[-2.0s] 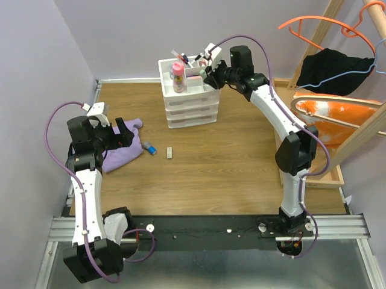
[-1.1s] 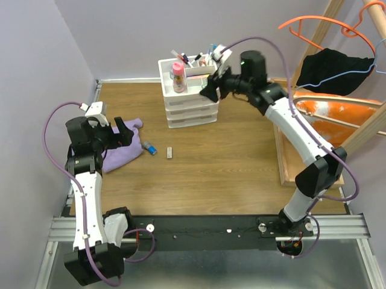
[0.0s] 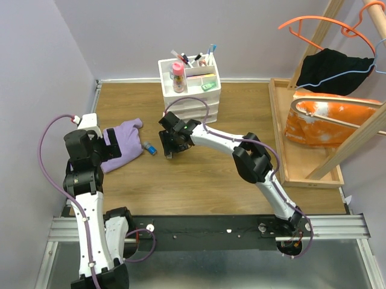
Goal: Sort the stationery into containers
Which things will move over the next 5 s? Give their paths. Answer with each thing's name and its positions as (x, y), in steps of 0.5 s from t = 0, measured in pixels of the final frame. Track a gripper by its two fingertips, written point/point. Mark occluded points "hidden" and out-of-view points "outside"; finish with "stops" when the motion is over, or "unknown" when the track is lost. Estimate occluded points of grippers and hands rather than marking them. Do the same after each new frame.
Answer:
small white eraser: (169, 153) (173, 144) (184, 120) (186, 140) (188, 149) (188, 149) (188, 150) hidden hidden hidden hidden
robot's left gripper: (93, 147)/(116, 144) (97, 146)/(120, 144) (111, 143)/(132, 145) (114, 142)/(135, 144) (112, 145)/(133, 146) (108, 146)/(130, 148) (109, 147)/(130, 148) (110, 145)/(132, 146) (112, 143)/(133, 144) stops
robot's right gripper: (166, 155)/(176, 152) (172, 153)/(172, 153) (193, 85)/(193, 85) (197, 87)/(209, 83) (182, 148)/(191, 147) (182, 148)/(191, 148) (186, 148)/(186, 148) (186, 118)/(186, 118) (204, 63)/(204, 63) (215, 68)/(215, 68) (210, 77)/(214, 76)

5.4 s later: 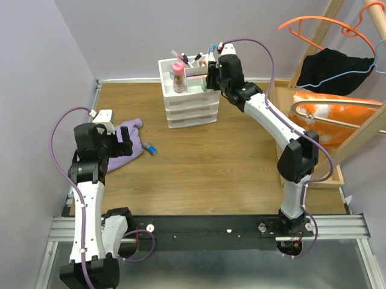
blue and grey glue stick: (150, 148) (150, 148) (150, 148) (150, 148) (150, 148) (150, 148) (151, 147) (160, 132) (174, 111) (180, 103) (181, 100)
robot's left gripper: (110, 142)/(131, 142) (109, 143)/(130, 142) (126, 146)/(138, 163) (143, 145)/(140, 156) (148, 140)/(144, 148) (152, 141)/(148, 149) (152, 146)/(149, 151) (159, 129)/(159, 135) (174, 110)/(176, 115) (182, 104)/(185, 108) (182, 101)/(185, 106)
robot's right gripper: (207, 79)/(216, 78) (178, 119)/(184, 111) (181, 140)/(186, 132) (195, 134)/(202, 125) (198, 133)/(205, 124) (197, 134)/(205, 125) (198, 133)/(205, 124) (208, 110)/(217, 104) (188, 104)/(196, 100) (180, 106)/(189, 102) (179, 102)/(188, 99)

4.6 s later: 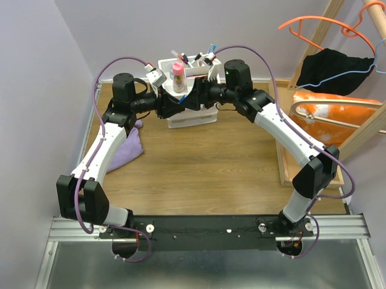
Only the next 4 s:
blue and grey glue stick: (181, 101) (180, 99) (182, 94) (184, 88) (189, 88) (193, 89) (191, 87) hidden (191, 86)
robot's left gripper: (183, 103)/(185, 108) (182, 101)/(185, 105) (182, 102)/(186, 106) (179, 100)/(189, 112) (168, 106)/(180, 120) (165, 110)/(178, 123) (166, 111)/(178, 123) (166, 110)/(178, 122) (163, 108)/(176, 120)
robot's right gripper: (180, 105)/(189, 101) (179, 102)/(187, 99) (180, 99)/(184, 98) (180, 91)/(184, 89) (188, 80)/(193, 76) (190, 86)/(194, 82) (188, 85)/(192, 82) (187, 87)/(194, 80) (196, 91)/(210, 81)

